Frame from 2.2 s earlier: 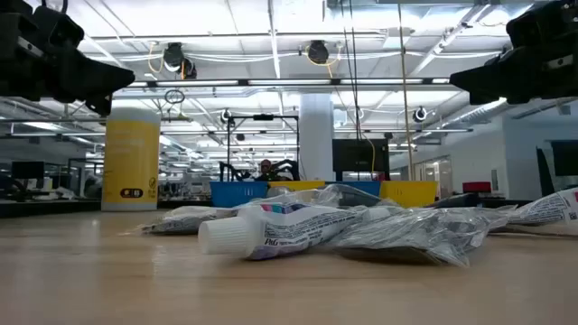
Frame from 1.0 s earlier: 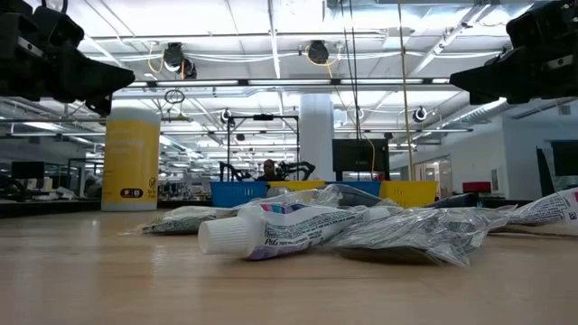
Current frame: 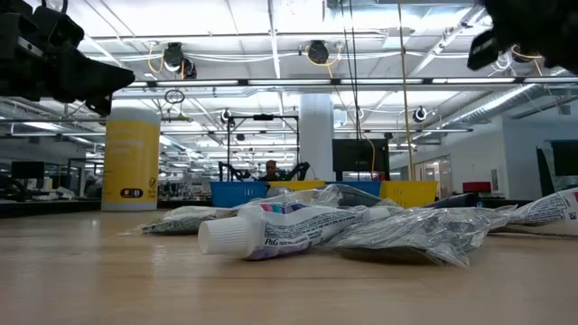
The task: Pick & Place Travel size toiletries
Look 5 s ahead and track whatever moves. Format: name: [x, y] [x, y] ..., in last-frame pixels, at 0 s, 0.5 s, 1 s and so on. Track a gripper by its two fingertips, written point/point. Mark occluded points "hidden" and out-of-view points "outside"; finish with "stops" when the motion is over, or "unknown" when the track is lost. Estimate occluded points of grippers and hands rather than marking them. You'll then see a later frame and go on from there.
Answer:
small grey bottle: [359, 202] [359, 202] [359, 202] [359, 202] [357, 153] [364, 129] [384, 160] hidden hidden hidden hidden
robot's right gripper: [474, 8]/[473, 8] [403, 72]/[401, 73] [352, 152]/[339, 154] [353, 204]/[343, 205] [338, 178]/[339, 179] [362, 124]/[375, 126] [387, 176]/[403, 175] [381, 183]/[400, 182] [352, 139]/[368, 139] [356, 115]/[362, 121] [434, 164]/[428, 172]

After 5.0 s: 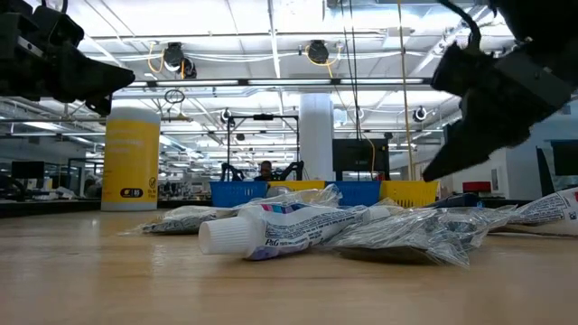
dark toiletry tube: [449, 206] [418, 191] [388, 176] [358, 161] [348, 148] [352, 171] [354, 179] hidden hidden hidden hidden
robot's left gripper: [134, 76]/[133, 75] [134, 76]/[133, 75] [134, 76]/[133, 75] [134, 76]/[133, 75] [134, 76]/[133, 75] [134, 76]/[133, 75] [134, 76]/[133, 75] [134, 77]/[133, 75] [134, 77]/[133, 76] outside [171, 73]/[171, 72]
robot's right gripper: [434, 164]/[428, 172] [439, 189]/[431, 196] [438, 217]/[432, 213] [360, 165]/[364, 165] [348, 150]/[357, 150] [339, 178]/[348, 180] [338, 182]/[350, 183] [327, 146]/[340, 147] [360, 112]/[360, 119] [397, 138]/[396, 141] [388, 152]/[390, 153]

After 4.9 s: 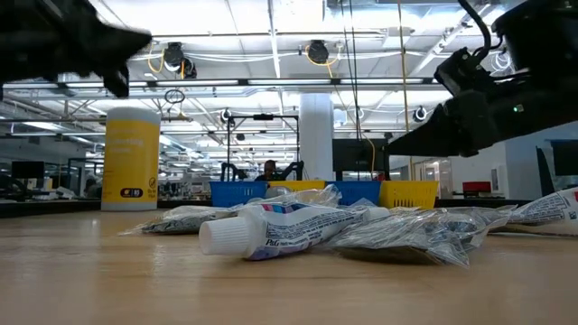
plastic-wrapped black disc: [183, 221] [183, 221] [187, 219] [205, 187] [230, 135] hidden hidden hidden hidden hidden hidden
robot's left gripper: [158, 44]/[157, 43] [203, 126]/[201, 123] [215, 207]/[217, 199] [211, 221]/[211, 220] [240, 120]/[240, 120] [251, 111]/[251, 111] [255, 154]/[255, 155] [255, 157]/[255, 164] [245, 122]/[250, 132] [246, 144]/[249, 146] [248, 179]/[248, 179]
robot's right gripper: [388, 150]/[390, 151] [395, 167]/[396, 166] [394, 166]/[396, 166] [397, 163]/[399, 166] [398, 165]/[400, 168] [404, 169]/[405, 172] [405, 166]/[405, 169] [405, 166]/[405, 169] [405, 166]/[405, 169] [399, 167]/[400, 170] [399, 169]/[401, 171]

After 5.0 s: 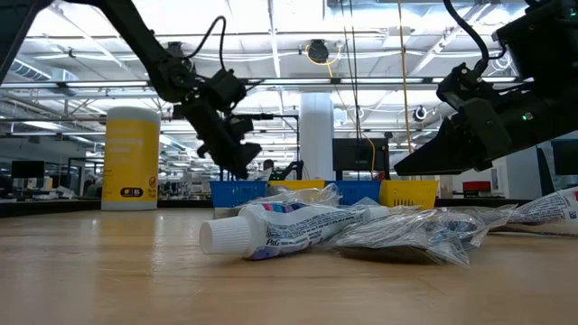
white toothpaste tube: [553, 212] [553, 212] [553, 212] [553, 212] [553, 212] [553, 212] [553, 212] [552, 212] [486, 191] [377, 157] [312, 137]
robot's left gripper: [248, 179]/[248, 179] [243, 181]/[243, 181] [248, 172]/[248, 172] [258, 157]/[258, 157] [260, 140]/[260, 140] [248, 143]/[249, 143] [248, 151]/[249, 150] stops
robot's right gripper: [399, 169]/[401, 171] [399, 169]/[401, 171] [399, 169]/[401, 171] [400, 170]/[402, 172] [399, 165]/[400, 171] [366, 143]/[368, 151] [446, 181]/[414, 191] [564, 223]/[526, 216] [446, 184]/[440, 183] [313, 130]/[315, 130] [292, 154]/[294, 154]

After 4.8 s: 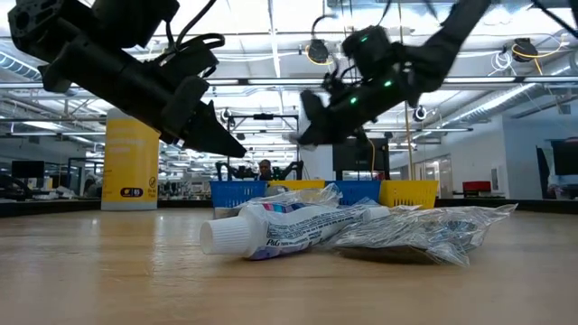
small grey bottle: [289, 200] [289, 200] [289, 200] [289, 200] [289, 200] [289, 200] [289, 200] [293, 200] [313, 194] [347, 180] [380, 166]
robot's left gripper: [246, 153]/[247, 153] [246, 154]/[247, 154] [247, 153]/[247, 153] [246, 155]/[246, 155] [243, 157]/[243, 156] [245, 161]/[246, 161] [261, 208]/[261, 208] [295, 214]/[296, 214] [274, 199]/[275, 199] [241, 193]/[242, 194] [243, 192]/[244, 192]
robot's right gripper: [304, 143]/[306, 144] [291, 169]/[293, 170] [296, 178]/[302, 179] [272, 153]/[281, 156] [306, 124]/[309, 127] [362, 129]/[358, 137] [298, 177]/[313, 177] [297, 204]/[318, 204] [307, 210]/[317, 206] [340, 138]/[351, 134] [384, 155]/[399, 152]

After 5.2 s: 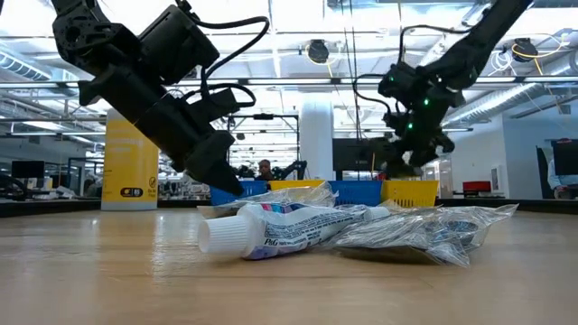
plastic-wrapped black disc: [384, 217] [384, 217] [384, 217] [384, 217] [384, 217] [384, 217] [381, 218] [375, 207] [368, 185] [368, 177] [371, 177]
clear plastic toiletry packet: [276, 204] [276, 204] [276, 204] [276, 204] [276, 204] [276, 204] [268, 206] [260, 207] stops
robot's left gripper: [243, 192]/[244, 192] [243, 192]/[244, 192] [243, 192]/[244, 192] [243, 192]/[244, 192] [244, 191]/[245, 191] [248, 187]/[249, 187] [254, 182]/[255, 182] [289, 140]/[289, 139] [320, 127]/[324, 111] [371, 175]/[376, 156] [366, 170]/[367, 169]
robot's right gripper: [392, 168]/[408, 165] [398, 176]/[415, 173] [380, 162]/[397, 159] [336, 144]/[346, 143] [386, 180]/[389, 186] [389, 187]/[393, 195] [374, 214]/[373, 221] [363, 190]/[363, 190] [362, 131]/[362, 131] [360, 125]/[360, 125] [360, 115]/[359, 115]

